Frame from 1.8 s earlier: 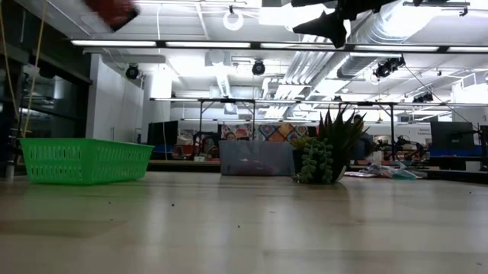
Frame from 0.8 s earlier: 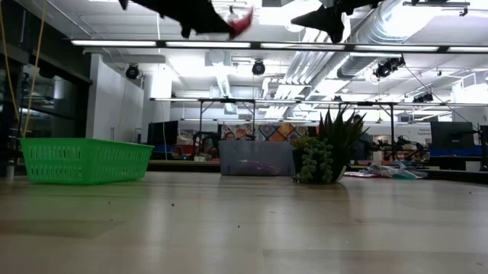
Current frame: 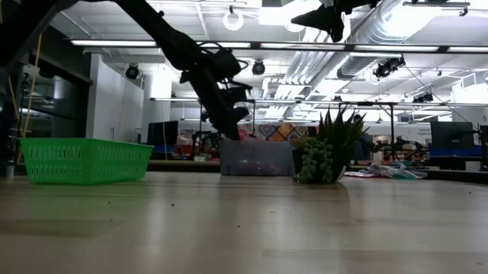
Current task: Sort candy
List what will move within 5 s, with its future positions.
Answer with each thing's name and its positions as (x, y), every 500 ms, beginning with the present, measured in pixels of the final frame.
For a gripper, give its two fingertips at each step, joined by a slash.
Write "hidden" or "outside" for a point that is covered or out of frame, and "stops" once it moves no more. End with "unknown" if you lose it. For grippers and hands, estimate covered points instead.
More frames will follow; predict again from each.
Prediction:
red candy packet: (242, 142) (249, 165) stops
red and white candy packet: (360, 174) (360, 174) (360, 174) (360, 174) (360, 174) (360, 174) (360, 174) (360, 174) (356, 174) hidden (307, 5)
robot's left gripper: (238, 139)/(238, 139) (231, 138)/(237, 140) (229, 32)/(234, 20) outside outside stops
robot's right gripper: outside/(290, 21) outside/(291, 22) outside/(292, 6) outside/(291, 17) (287, 14)/(294, 40) (322, 106)/(337, 104) (348, 158)/(367, 156) (353, 177)/(374, 174) (362, 180)/(363, 179) (329, 91)/(330, 91) outside

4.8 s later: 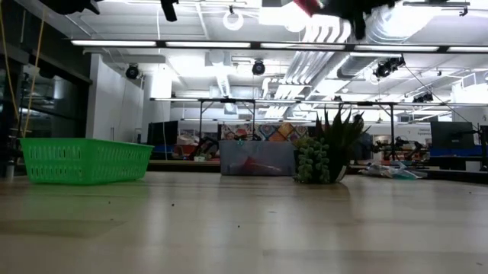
red and white candy packet: (307, 5) hidden hidden (266, 43) (265, 124) (268, 161) (268, 167) stops
robot's right gripper: (313, 8)/(313, 8) outside outside (263, 56)/(263, 56) (275, 135)/(275, 135) (270, 136)/(279, 140) (262, 57)/(270, 69) outside outside outside/(276, 1) outside/(276, 5)

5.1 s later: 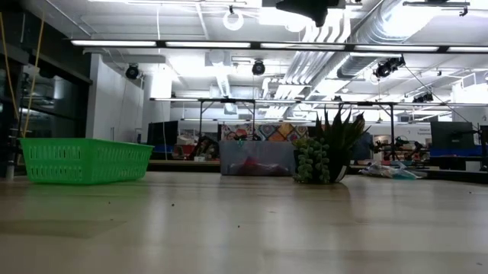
pink candy packet: hidden hidden hidden hidden hidden hidden hidden (239, 5) (240, 14) (250, 69) (249, 135)
robot's left gripper: outside outside outside outside outside outside outside outside (233, 1)/(233, 1) (255, 70)/(255, 70) (245, 136)/(246, 135)
robot's right gripper: outside/(277, 8) outside/(279, 18) (279, 6)/(280, 23) (279, 6)/(280, 23) (279, 6)/(280, 23) (278, 10)/(280, 26) outside/(277, 13) outside outside outside outside

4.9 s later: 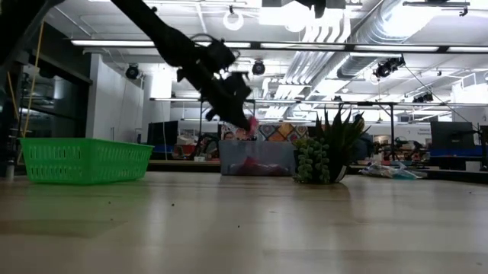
pink candy packet: (251, 127) (243, 165) stops
robot's left gripper: (248, 127)/(248, 127) (239, 136)/(245, 134) (237, 49)/(242, 34) outside outside outside outside outside outside outside outside
robot's right gripper: outside outside outside outside outside outside stops

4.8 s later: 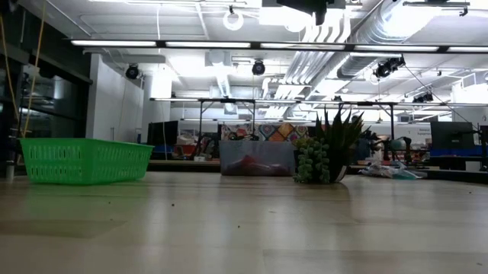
long red candy packet: hidden (149, 2) (187, 3) (225, 3) (234, 3) (245, 23) (254, 91) (246, 149) (246, 160) stops
robot's left gripper: outside outside outside outside outside outside (256, 86)/(256, 86) (246, 125)/(249, 124) (242, 82)/(250, 72) outside (96, 15)/outside
robot's right gripper: outside/(277, 0) outside outside outside outside outside outside outside outside outside outside

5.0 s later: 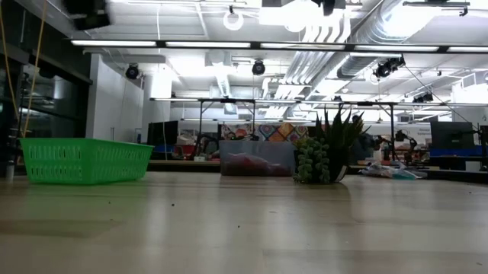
silver candy packet: hidden hidden hidden hidden (113, 7) (104, 61) (94, 128) hidden hidden hidden hidden
green plastic basket: (85, 161) (85, 161) (85, 161) (85, 161) (85, 161) (85, 161) (85, 161) (83, 161) (77, 161) (73, 161) (73, 161)
robot's left gripper: (96, 15)/outside outside outside outside outside (119, 57)/(119, 57) (84, 134)/(84, 134) (63, 154)/(63, 154) (57, 179)/(57, 179) (67, 164)/(65, 163) (94, 94)/(94, 80)
robot's right gripper: outside outside/(287, 3) stops

